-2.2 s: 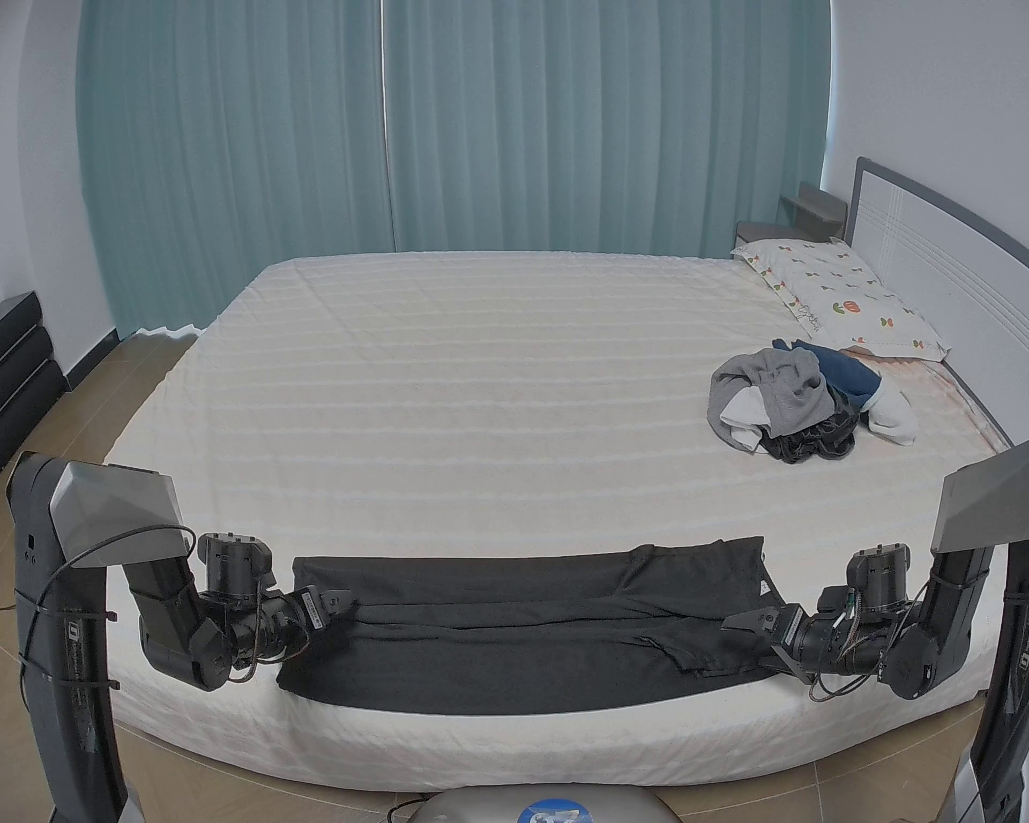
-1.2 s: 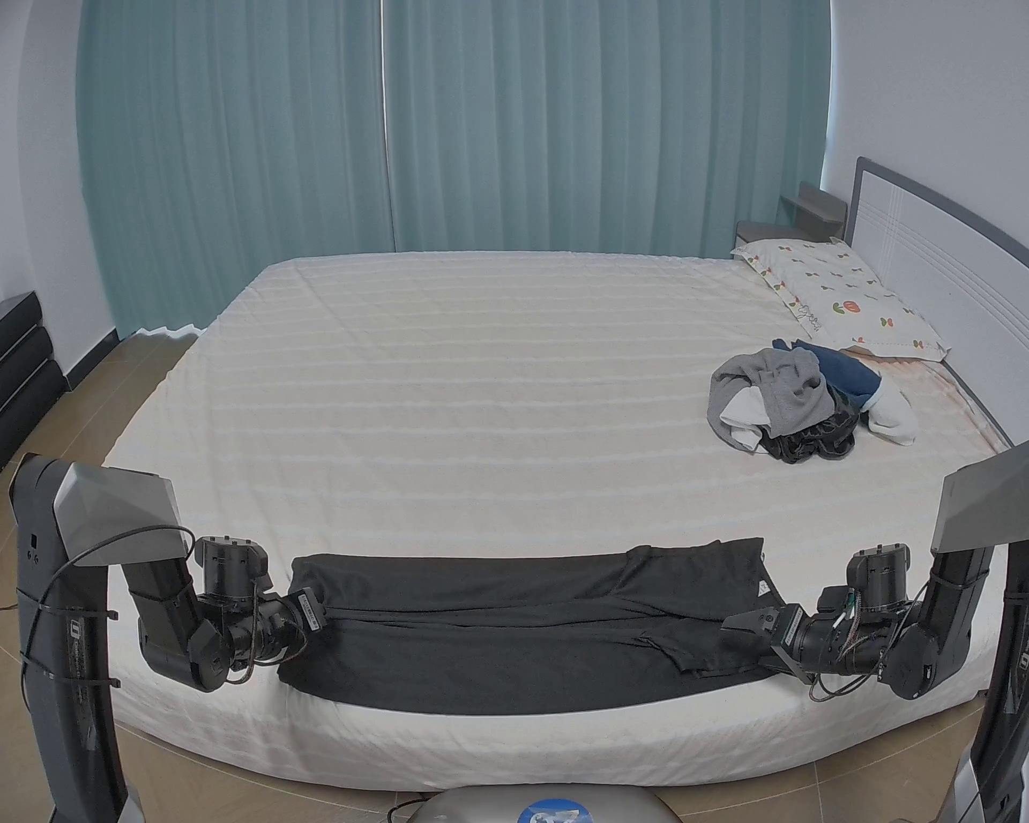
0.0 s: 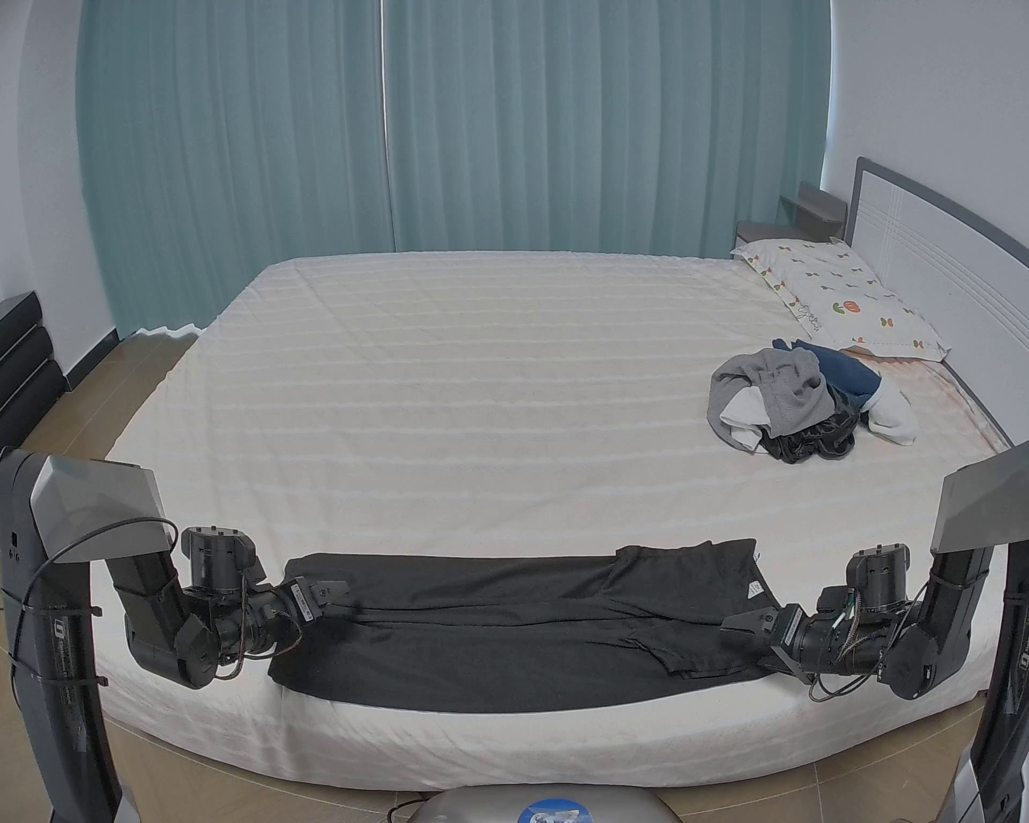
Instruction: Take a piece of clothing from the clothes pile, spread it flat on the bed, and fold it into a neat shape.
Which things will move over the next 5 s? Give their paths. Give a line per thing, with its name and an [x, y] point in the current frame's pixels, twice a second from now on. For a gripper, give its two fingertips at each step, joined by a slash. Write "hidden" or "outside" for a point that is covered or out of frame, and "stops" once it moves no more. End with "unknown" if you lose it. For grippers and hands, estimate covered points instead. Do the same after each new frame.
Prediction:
black shirt: [531, 627] [532, 627] [532, 627] [533, 624] [534, 617] [535, 601] [527, 599] [494, 598] [461, 597] [425, 596] [411, 603]
robot's left gripper: [293, 610]/[343, 586] [313, 597]/[331, 589] [311, 596]/[315, 594] [301, 591]/[305, 589] [302, 585]/[306, 584] [307, 570]/[311, 568] [315, 559]/[318, 557] [327, 552]/[332, 550] [367, 536]/[372, 534] [423, 526]/[428, 525] [469, 539]/[475, 537]
robot's right gripper: [727, 617]/[761, 653] [727, 617]/[761, 653] [727, 617]/[761, 653] [731, 601]/[765, 638] [745, 580]/[777, 619] [771, 547]/[797, 590] [793, 520]/[804, 573] [794, 527]/[804, 576] [791, 533]/[801, 582] stops

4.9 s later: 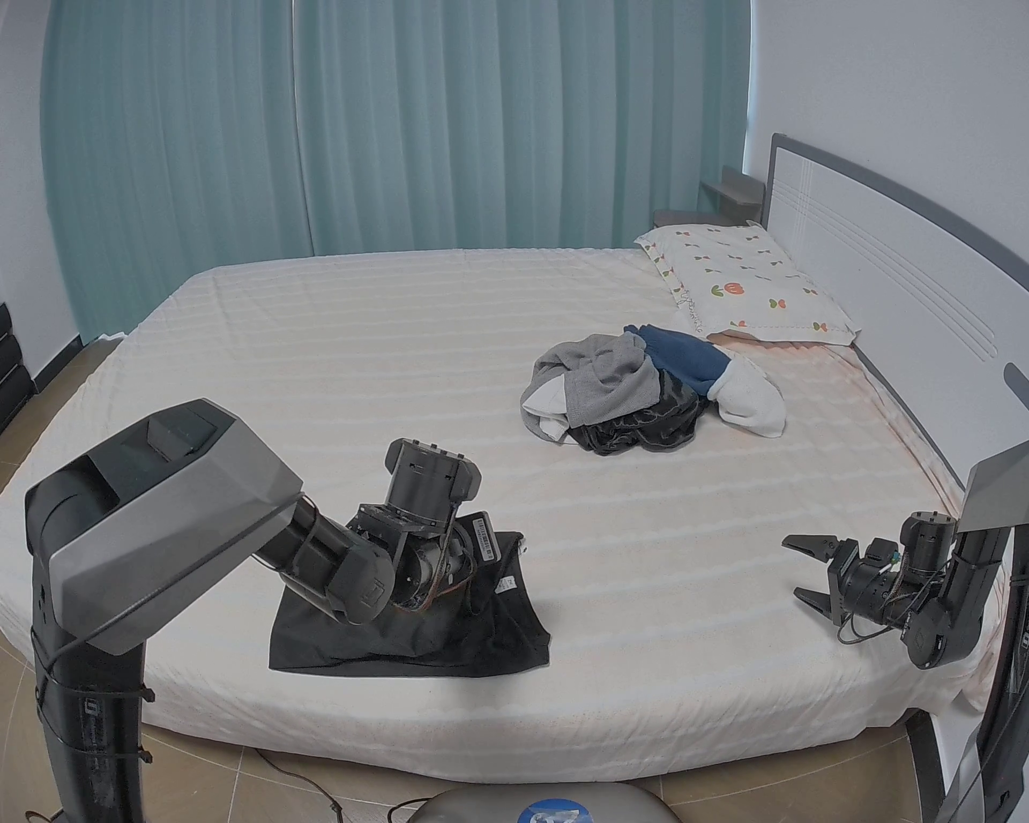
black shirt: [410, 603] [413, 606] [413, 606] [412, 606] [418, 605] [472, 608] [540, 608] [608, 609] [611, 616] stops
robot's left gripper: [463, 538]/[468, 536] [472, 549]/[524, 532] [430, 549]/[500, 515] [362, 561]/[413, 507] [344, 585]/[377, 522] stops
robot's right gripper: [790, 535]/[800, 584] [790, 536]/[800, 584] [789, 537]/[800, 586] [789, 538]/[800, 586] [786, 543]/[798, 589] [782, 538]/[796, 585] [727, 554]/[762, 595] [674, 571]/[731, 594] [680, 597]/[742, 611] [713, 628]/[776, 633] [762, 614]/[823, 618]

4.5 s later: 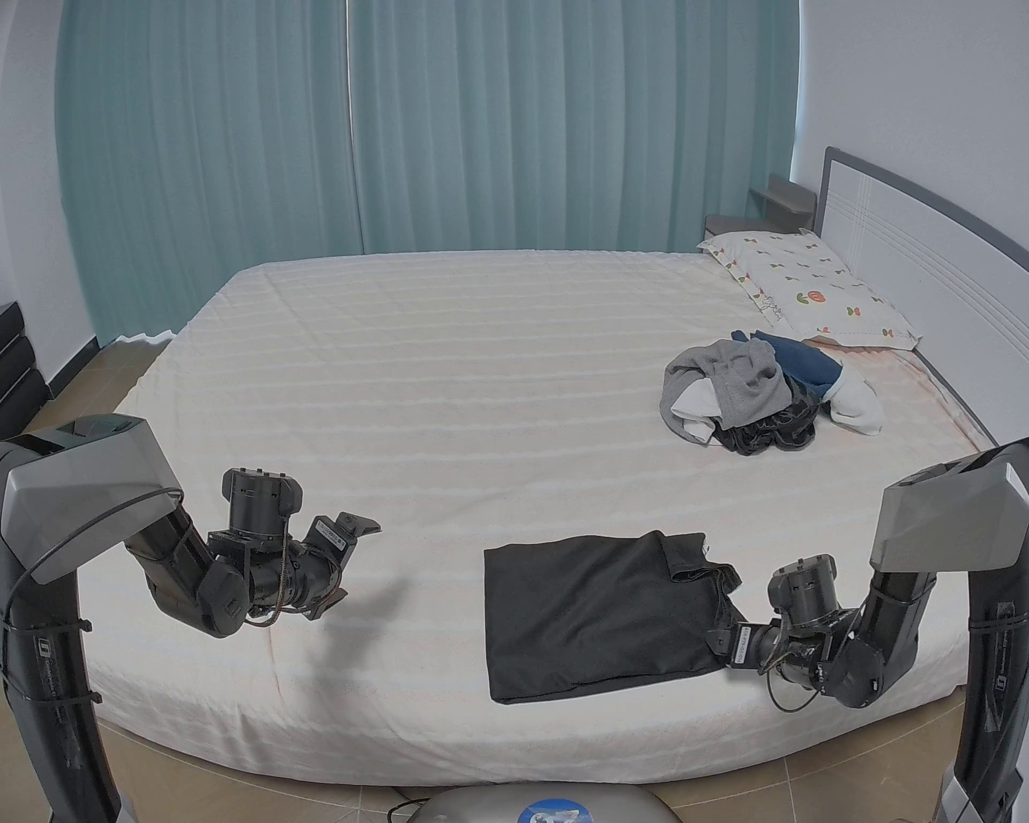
black shirt: [611, 616] [612, 619] [612, 622] [616, 637] [616, 638] [616, 635] [620, 633] [622, 630] [620, 619] [619, 608] [622, 609]
robot's right gripper: [713, 628]/[776, 633] [762, 614]/[823, 618] [740, 555]/[790, 582] [663, 551]/[710, 582] [642, 555]/[687, 586] [691, 490]/[728, 529] [708, 503]/[743, 542] [722, 579]/[763, 604] [733, 600]/[773, 620] [725, 615]/[754, 627] [763, 633]/[766, 634]

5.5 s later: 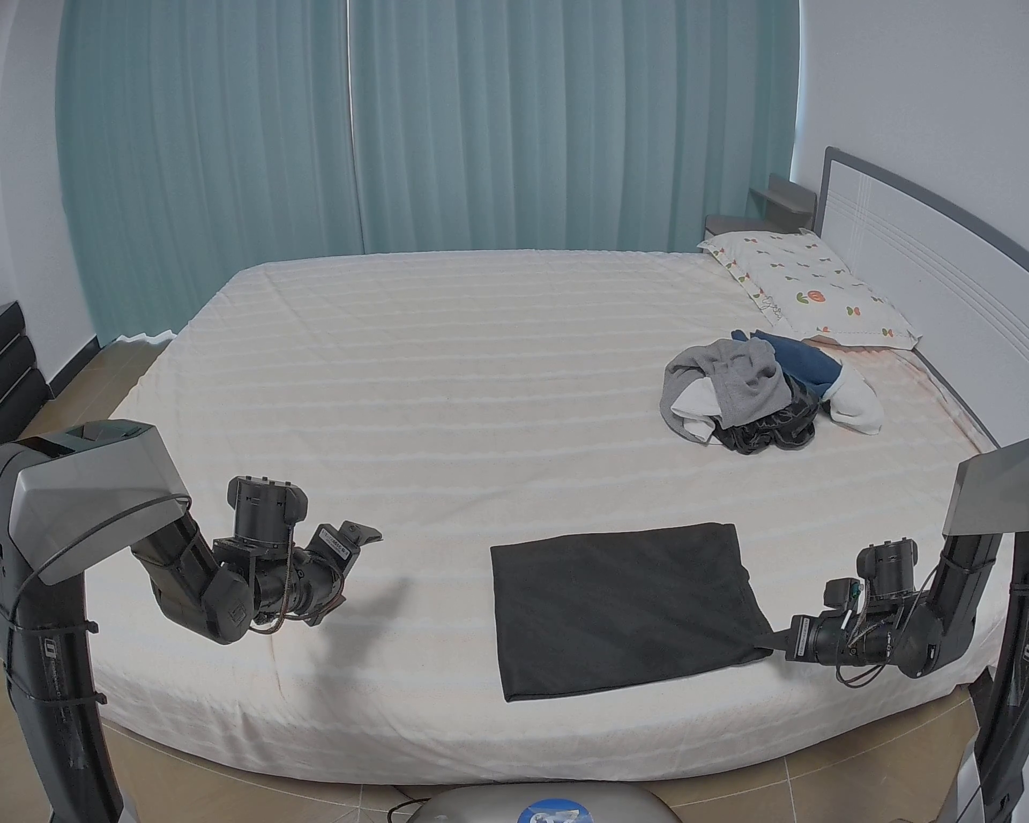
black shirt: [624, 611] [624, 611] [624, 611] [624, 611] [625, 609] [625, 608] [624, 603] [622, 587] [600, 588] [548, 592] [542, 598]
robot's left gripper: [343, 594]/[378, 535] [343, 593]/[379, 534] [343, 593]/[378, 535] [343, 594]/[378, 535] [343, 594]/[378, 535] [342, 594]/[378, 536] [350, 585]/[386, 527] [358, 580]/[394, 521] [362, 575]/[397, 516] [369, 580]/[410, 526] [377, 581]/[428, 540]
robot's right gripper: [760, 634]/[776, 636] [750, 537]/[788, 566] [719, 494]/[752, 532] [725, 511]/[731, 518] [735, 508]/[736, 510] [729, 482]/[754, 526] [764, 470]/[779, 521] stops

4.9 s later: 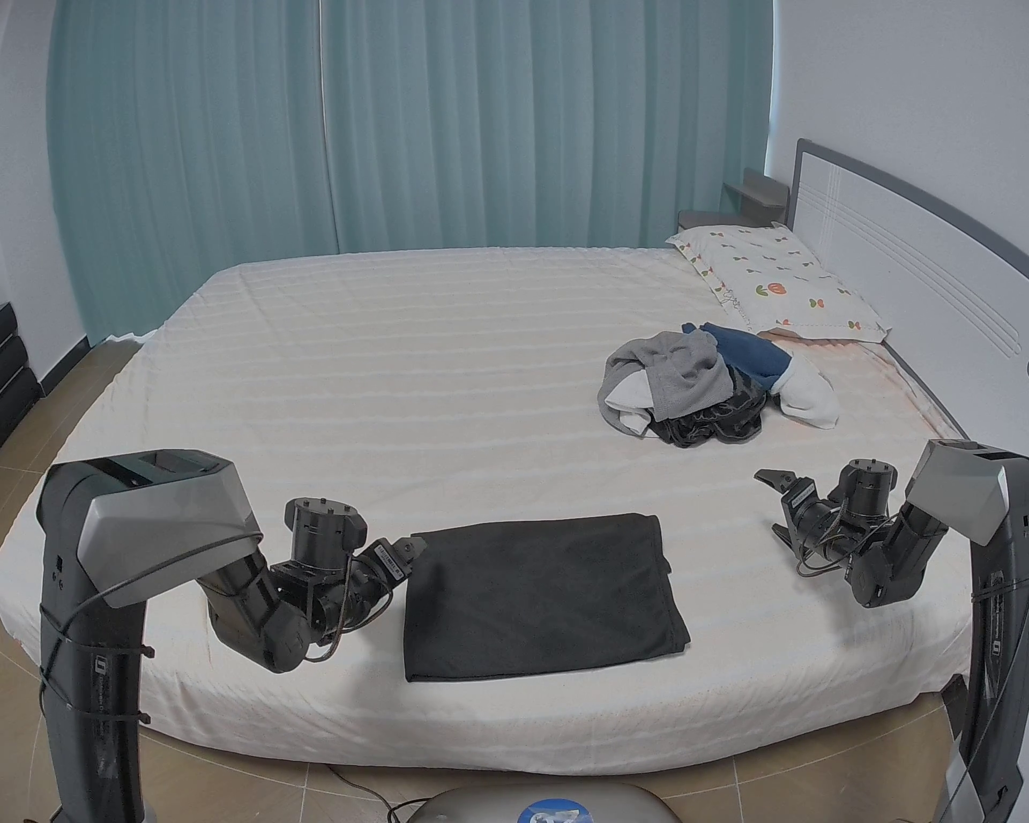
black shirt: [542, 598] [542, 598] [542, 598] [540, 598] [537, 598] [534, 598] [531, 599] [530, 601] [529, 603] [529, 607] [530, 615]
robot's left gripper: [370, 584]/[421, 543] [386, 595]/[440, 560] [400, 601]/[456, 570] [417, 594]/[437, 584] [419, 585]/[423, 583] [413, 583]/[417, 580] [409, 581]/[412, 578] [403, 579]/[407, 577] [398, 585]/[402, 583] [396, 595]/[400, 593] [392, 606]/[407, 597]

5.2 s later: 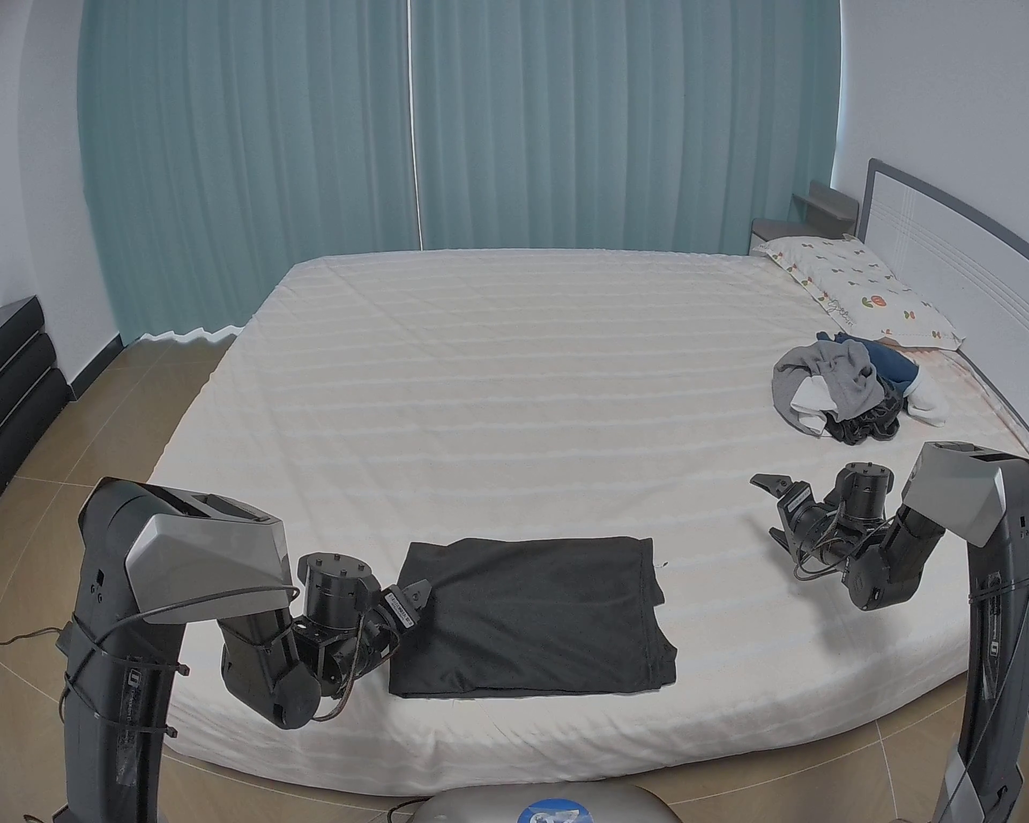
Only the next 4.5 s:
robot's left gripper: [373, 616]/[423, 585] [331, 598]/[379, 555] [263, 538]/[311, 491] [144, 483]/[202, 443] [54, 529]/[114, 510] [1, 646]/[66, 677] outside/[31, 680] outside/[8, 638] [40, 679]/[107, 712] [49, 686]/[120, 723]
robot's right gripper: [759, 474]/[775, 524] [765, 464]/[784, 513] [792, 471]/[828, 509] [871, 478]/[916, 498] [949, 593]/[992, 578] [977, 699]/outside [984, 698]/outside [982, 678]/outside [956, 702]/[1014, 662] [957, 702]/[1013, 662]

